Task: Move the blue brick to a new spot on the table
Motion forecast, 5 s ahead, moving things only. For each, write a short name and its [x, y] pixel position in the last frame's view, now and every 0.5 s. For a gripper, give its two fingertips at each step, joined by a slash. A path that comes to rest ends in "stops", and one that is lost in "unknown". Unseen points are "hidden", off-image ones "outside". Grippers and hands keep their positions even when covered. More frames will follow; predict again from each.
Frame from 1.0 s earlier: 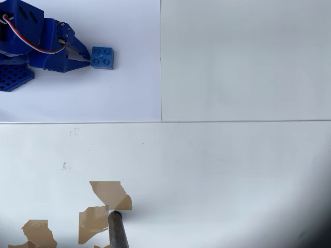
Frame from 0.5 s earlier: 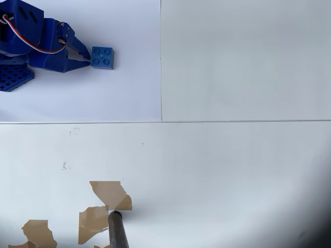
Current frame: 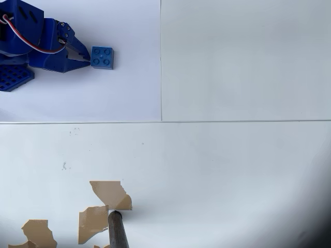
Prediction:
blue brick: [102, 58] [102, 58] [102, 58] [102, 58] [102, 58] [102, 57] hidden hidden hidden hidden [203, 50]
gripper: [90, 62]/[90, 62] [90, 62]/[90, 62] [90, 62]/[90, 62] [79, 60]/[80, 55] [102, 68]/[105, 45] [109, 67]/[111, 53] [119, 64]/[122, 51] [176, 43]/[179, 29] [204, 57]/[207, 43] [205, 59]/[215, 33] [136, 47]/[140, 30]

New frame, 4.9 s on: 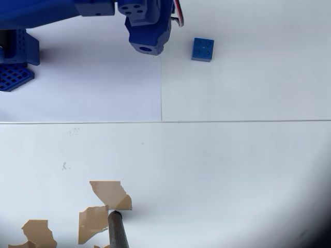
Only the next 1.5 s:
gripper: [163, 45]/[169, 23] [91, 56]/[91, 55] stops

